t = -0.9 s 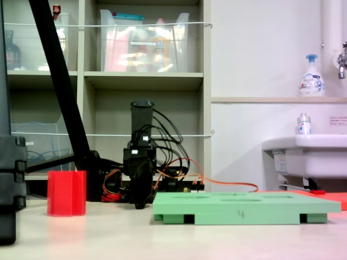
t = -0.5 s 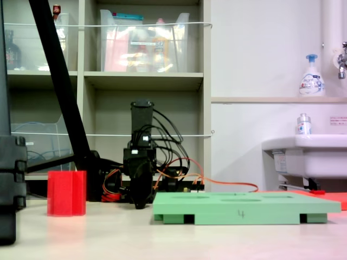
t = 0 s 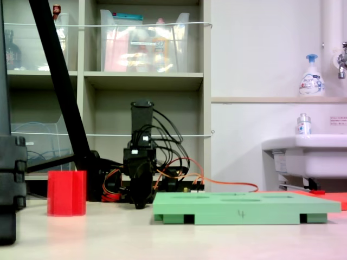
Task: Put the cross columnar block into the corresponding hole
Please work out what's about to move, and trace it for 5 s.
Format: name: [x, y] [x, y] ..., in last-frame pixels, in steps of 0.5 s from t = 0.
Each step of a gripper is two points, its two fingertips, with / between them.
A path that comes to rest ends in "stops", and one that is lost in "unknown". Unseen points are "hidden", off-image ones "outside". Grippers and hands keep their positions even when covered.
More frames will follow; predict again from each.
red cross-shaped block: [67, 193] [67, 193] [67, 193] [67, 193] [67, 193] [67, 193] [67, 193] [67, 193] [70, 191] [88, 184] [146, 161]
black robot gripper: [139, 207]/[141, 208] [114, 201]/[130, 208] [93, 197]/[122, 207] [93, 184]/[129, 195] [69, 137]/[117, 163] [50, 153]/[105, 180] [31, 169]/[93, 197] [34, 175]/[91, 198] [49, 179]/[92, 190] [70, 172]/[109, 187] [129, 150]/[168, 157]

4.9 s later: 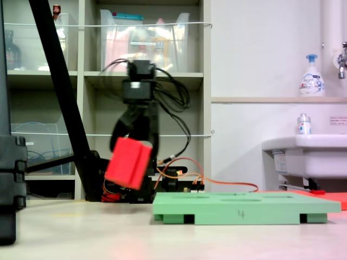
red cross-shaped block: [128, 163] [215, 153] [228, 168] [230, 174] [232, 177] [232, 180] [230, 185] [228, 189] stops
black robot gripper: [113, 151]/[152, 160] [195, 146]/[234, 145] [209, 159]/[248, 160] [211, 164]/[250, 167] [214, 167]/[252, 171] [214, 171]/[252, 174] [202, 141]/[248, 147] [190, 111]/[244, 119] [170, 126]/[210, 132] [149, 151]/[168, 155] [132, 179]/[135, 180]

